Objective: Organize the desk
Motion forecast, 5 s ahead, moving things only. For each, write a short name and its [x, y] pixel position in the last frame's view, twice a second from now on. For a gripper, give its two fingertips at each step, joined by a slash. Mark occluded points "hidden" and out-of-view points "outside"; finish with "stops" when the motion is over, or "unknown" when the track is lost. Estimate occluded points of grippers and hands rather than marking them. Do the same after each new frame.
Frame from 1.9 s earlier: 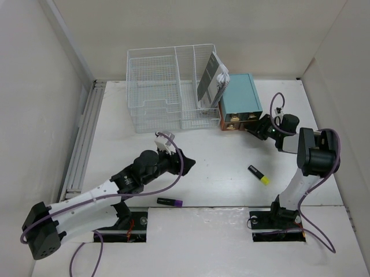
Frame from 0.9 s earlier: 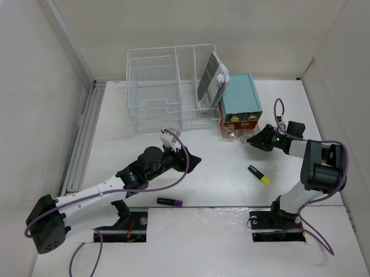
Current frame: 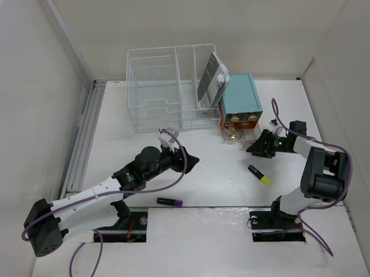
robot's left gripper: [187, 153]/[199, 158] [192, 145]/[201, 152] [193, 179]/[197, 189] [182, 189]/[183, 199] [178, 194]/[178, 205] [180, 198]/[180, 209] [179, 202]/[179, 209] [180, 200]/[180, 206] [206, 176]/[208, 182] [207, 169]/[210, 175] [197, 162]/[201, 169]
robot's right gripper: [247, 150]/[252, 153] [250, 137]/[251, 133] [249, 130]/[251, 115] [250, 137]/[253, 121] [250, 138]/[252, 123] [250, 138]/[253, 123] [252, 142]/[255, 126] [260, 159]/[259, 139] [257, 163]/[260, 146] [255, 168]/[260, 155] [248, 173]/[253, 161]

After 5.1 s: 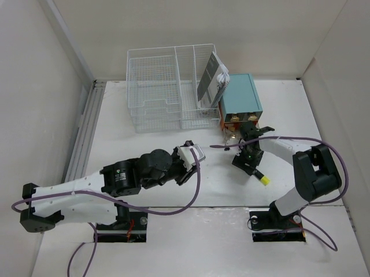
yellow-capped black highlighter: [258, 175] [262, 174] [252, 140] [249, 130] [250, 134] [250, 138] [250, 138] [250, 139] [251, 143] [251, 147] [251, 147]
purple-capped black highlighter: hidden hidden hidden [190, 164] [191, 163] [193, 163] [196, 162] [202, 160] [215, 151] [227, 142] [245, 135]
robot's left gripper: [196, 161]/[199, 168] [194, 160]/[198, 166] [193, 159]/[197, 165] [192, 158]/[196, 164] [193, 158]/[196, 164] [194, 156]/[198, 162] [195, 156]/[199, 162] [203, 154]/[207, 160] [220, 144]/[224, 149] [226, 132]/[230, 135] [243, 125]/[246, 127]
robot's right gripper: [249, 174]/[255, 163] [254, 171]/[256, 167] [239, 131]/[241, 127] [240, 127]/[241, 123] [242, 134]/[245, 126] [249, 129]/[250, 129] [254, 132]/[254, 132] [257, 138]/[257, 138] [259, 146]/[259, 146] [259, 130]/[263, 125] [279, 109]/[282, 108]

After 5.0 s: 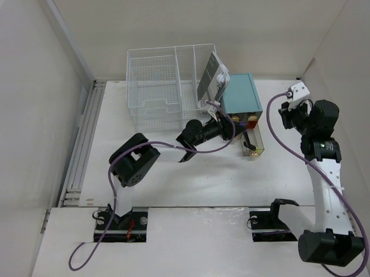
purple-capped black highlighter: [246, 134] [251, 133] [254, 128] [251, 139] stops
robot's left gripper: [243, 125]/[246, 127] [250, 124]/[252, 125] [254, 119]/[256, 121] [251, 122]/[257, 128] [250, 127]/[251, 128] [241, 149]/[241, 150] [241, 152]/[242, 153] [246, 150]/[246, 151] [246, 146]/[247, 147] [251, 133]/[252, 133] [228, 140]/[235, 147]
robot's right gripper: [279, 109]/[282, 108] [279, 112]/[282, 111] [278, 114]/[280, 113] [277, 114]/[281, 112] [278, 114]/[281, 112] [277, 114]/[281, 112] [278, 114]/[282, 112] [278, 114]/[282, 112] [278, 114]/[282, 112] [279, 114]/[282, 112] [274, 121]/[274, 121]

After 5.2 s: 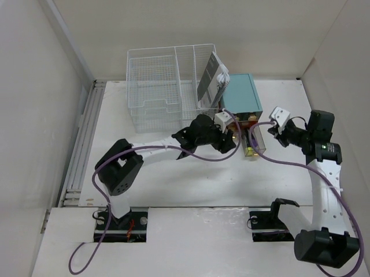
yellow-capped black highlighter: [247, 144] [247, 144] [247, 144] [247, 144] [247, 140] [246, 137] hidden hidden hidden hidden hidden
clear drawer with gold knob: [253, 143] [253, 143] [253, 143] [251, 142] [250, 139] [249, 137] hidden hidden hidden [247, 123] [247, 123]
clear drawer with gold knob: [232, 132] [232, 130] [232, 127] [231, 125] [231, 125] [231, 125] hidden hidden hidden [230, 124] [230, 124]
robot's left gripper: [228, 137]/[235, 145] [224, 137]/[226, 138] [224, 131]/[226, 132] [223, 130]/[226, 131] [223, 130]/[226, 131] [224, 130]/[226, 131] [224, 130]/[227, 131] [222, 128]/[225, 129] [223, 127]/[226, 128] [226, 126]/[229, 128] [225, 138]/[230, 141]
robot's right gripper: [268, 129]/[268, 129] [263, 140]/[263, 140] [263, 156]/[263, 156] [264, 159]/[264, 159] [258, 156]/[258, 156] [255, 151]/[255, 151] [254, 138]/[254, 138] [251, 128]/[251, 128] [251, 125]/[251, 125] [259, 137]/[259, 137] [264, 137]/[264, 137]

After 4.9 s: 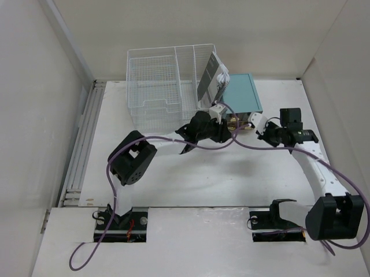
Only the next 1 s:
robot's left gripper: [228, 133]/[233, 135] [209, 125]/[227, 135] [165, 113]/[188, 122]
robot's right gripper: [264, 137]/[264, 137] [258, 138]/[272, 119] [264, 116]/[288, 107]

